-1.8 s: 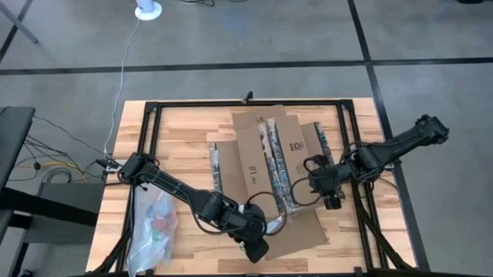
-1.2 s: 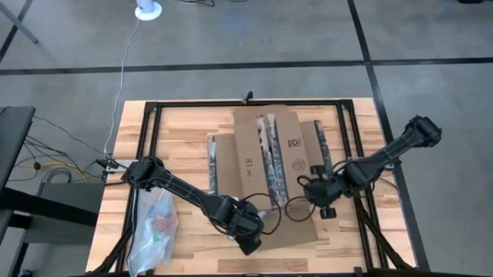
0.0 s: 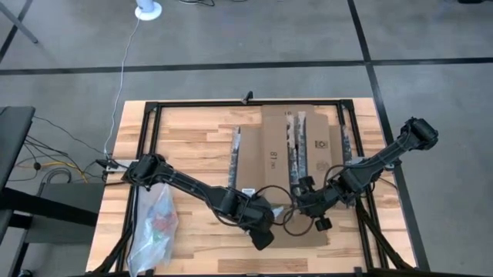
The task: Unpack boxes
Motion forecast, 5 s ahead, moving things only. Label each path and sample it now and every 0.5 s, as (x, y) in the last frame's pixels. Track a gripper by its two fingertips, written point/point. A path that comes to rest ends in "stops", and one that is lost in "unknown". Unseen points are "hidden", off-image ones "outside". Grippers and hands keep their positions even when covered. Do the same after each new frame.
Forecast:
brown cardboard box: (293, 173) (291, 174) (289, 174) (287, 173) (286, 171) (280, 170) (276, 169) (278, 169) (281, 170) stops
grey utility knife: (270, 215) (274, 217) (277, 216) (278, 213) (276, 209) (267, 205) (261, 202) (264, 202) (264, 202) (266, 207) (274, 209)
left gripper: (267, 211)/(270, 218) (270, 213)/(274, 220) (272, 213)/(276, 220) (273, 209)/(277, 216) (272, 205)/(276, 212) (264, 202)/(269, 208) (258, 199)/(263, 205) (260, 199)/(266, 205) (259, 199)/(265, 206) (262, 204)/(267, 210) (270, 206)/(275, 213)
right gripper: (295, 201)/(297, 205) (303, 199)/(305, 203) (306, 197)/(308, 201) (302, 194)/(303, 198) (301, 194)/(302, 197) (302, 195)/(304, 199) (301, 197)/(303, 200) (291, 194)/(293, 198) (287, 193)/(288, 197) (290, 192)/(292, 196) (292, 192)/(294, 195)

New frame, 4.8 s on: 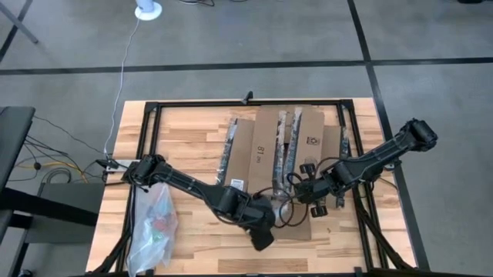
grey utility knife: (275, 212) (273, 206) (270, 197) (261, 191) (266, 201) (270, 221) (273, 242) (273, 246) (273, 246) (274, 247) (279, 251)
left gripper: (270, 209)/(275, 215) (270, 203)/(274, 210) (266, 195)/(270, 201) (257, 189)/(263, 194) (262, 193)/(269, 203) (265, 191)/(271, 209) (266, 188)/(270, 212) (271, 186)/(274, 210) (277, 185)/(279, 207) (283, 187)/(284, 200) (280, 182)/(282, 187)

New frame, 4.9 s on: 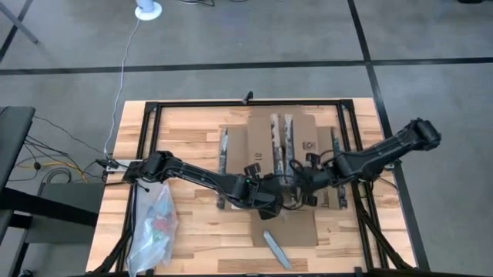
left gripper: (283, 185)/(284, 189) (269, 173)/(274, 178) (251, 175)/(254, 178) (245, 178)/(247, 181) (241, 179)/(247, 183) (253, 165)/(260, 172) (252, 157)/(256, 170) (237, 167)/(239, 182) (233, 181)/(235, 192) (230, 182)/(233, 192) (228, 182)/(230, 192)
right gripper: (290, 183)/(291, 187) (294, 187)/(296, 191) (295, 187)/(297, 191) (295, 187)/(296, 191) (294, 187)/(296, 191) (293, 187)/(295, 191) (289, 178)/(290, 182) (280, 167)/(280, 172) (267, 163)/(268, 168) (253, 162)/(254, 167) (239, 161)/(240, 165)

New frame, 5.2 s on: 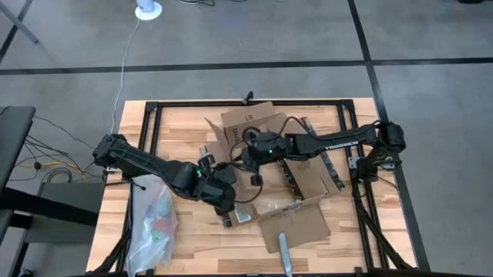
brown cardboard box: (272, 177) (263, 180) (254, 183) (250, 184) (250, 184) (251, 182) (254, 179) (257, 176) (251, 180) (251, 180) (256, 179)
left gripper: (226, 182)/(230, 192) (221, 183)/(224, 193) (215, 184)/(219, 194) (212, 185)/(216, 195) (209, 187)/(213, 196) (212, 190)/(216, 198) (219, 196)/(223, 203) (227, 203)/(230, 208) (220, 208)/(223, 213) (223, 211)/(226, 216) (225, 211)/(228, 216)
right gripper: (233, 160)/(235, 165) (229, 162)/(230, 167) (224, 165)/(226, 169) (222, 169)/(223, 174) (238, 162)/(240, 167) (244, 159)/(245, 163) (237, 166)/(239, 170) (230, 173)/(232, 177) (228, 176)/(230, 180) (224, 181)/(226, 186) (223, 188)/(225, 193)

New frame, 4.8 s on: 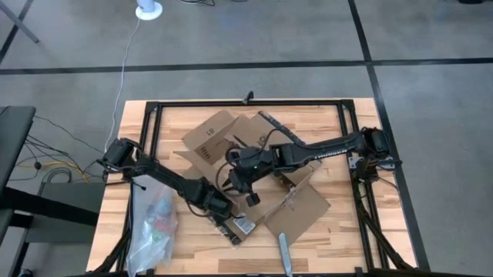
brown cardboard box: (253, 178) (262, 180) (271, 181) (272, 182) (273, 181) (273, 181) (275, 181) (277, 182) (269, 181) (255, 181) (255, 181)
left gripper: (226, 212)/(230, 217) (223, 210)/(226, 215) (219, 207)/(222, 212) (226, 188)/(229, 195) (230, 181)/(232, 188) (222, 175)/(224, 183) (231, 165)/(233, 174) (259, 162)/(259, 172) (246, 165)/(247, 174) (252, 156)/(253, 163) (261, 164)/(263, 171)
right gripper: (222, 185)/(224, 190) (224, 192)/(226, 196) (226, 198)/(228, 203) (231, 194)/(233, 199) (245, 181)/(247, 185) (266, 155)/(268, 158) (283, 138)/(287, 141) (297, 135)/(301, 137) (302, 152)/(306, 154) (299, 172)/(302, 175) (296, 169)/(299, 172)

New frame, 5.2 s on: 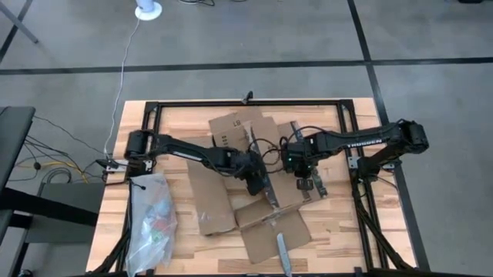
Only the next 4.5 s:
brown cardboard box: (255, 181) (246, 182) (250, 182) (246, 181) (238, 181) (232, 180) (229, 181) (230, 181) stops
left gripper: (265, 168)/(267, 174) (280, 164)/(281, 170) (283, 160)/(283, 166) (284, 160)/(285, 166) (288, 161)/(288, 167) (286, 164)/(287, 171) (282, 165)/(283, 171) (275, 165)/(275, 173) (267, 165)/(266, 176) (260, 165)/(257, 178)
right gripper: (295, 168)/(298, 172) (290, 176)/(293, 179) (288, 166)/(290, 170) (294, 172)/(296, 176) (295, 177)/(297, 181) (295, 178)/(296, 182) (292, 168)/(292, 171) (289, 165)/(289, 169) (287, 165)/(287, 169) (284, 165)/(285, 168)

